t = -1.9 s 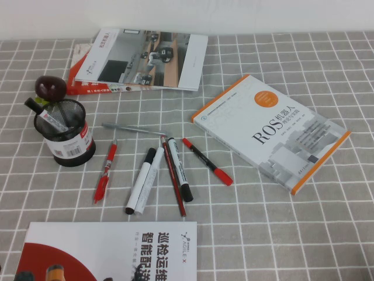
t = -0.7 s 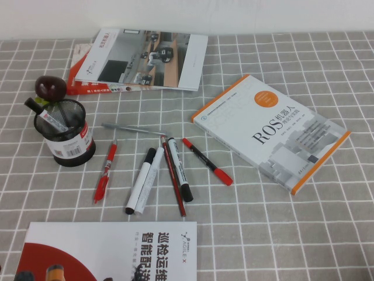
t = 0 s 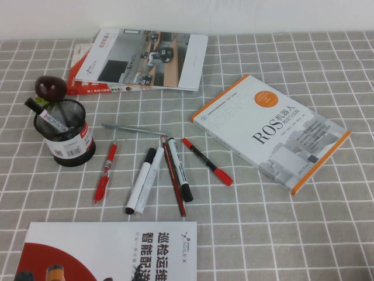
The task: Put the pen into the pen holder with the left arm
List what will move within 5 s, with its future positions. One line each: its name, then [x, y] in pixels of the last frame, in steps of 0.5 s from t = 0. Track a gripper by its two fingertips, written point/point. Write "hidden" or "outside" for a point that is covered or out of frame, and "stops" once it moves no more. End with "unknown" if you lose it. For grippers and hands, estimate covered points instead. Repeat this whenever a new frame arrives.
white marker with black cap: [141, 181] [141, 181] [141, 181] [141, 181] [141, 181] [141, 181] [137, 180] [133, 179] [129, 153] [124, 119] [120, 86]
black robot gripper: outside outside [58, 153]/[46, 159] [138, 150]/[119, 161] [158, 160]/[133, 174] [160, 173]/[132, 180] [152, 175]/[130, 177] [145, 178]/[128, 174] [139, 155]/[123, 151] [132, 125]/[118, 122] [126, 96]/[112, 93]

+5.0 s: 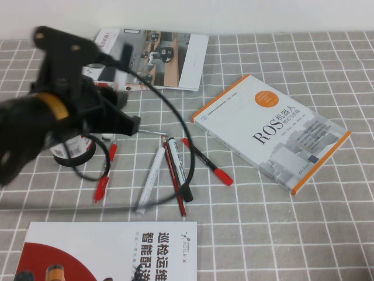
white marker with black cap: [120, 86] [98, 86] [75, 87] [53, 87] [62, 99] [71, 111] [75, 116] stops
black robot gripper: [126, 96]/[112, 93] [105, 95]/[91, 93] [83, 93]/[69, 93] [62, 92]/[48, 94] [59, 98]/[40, 85] [55, 105]/[31, 76] outside outside outside outside outside

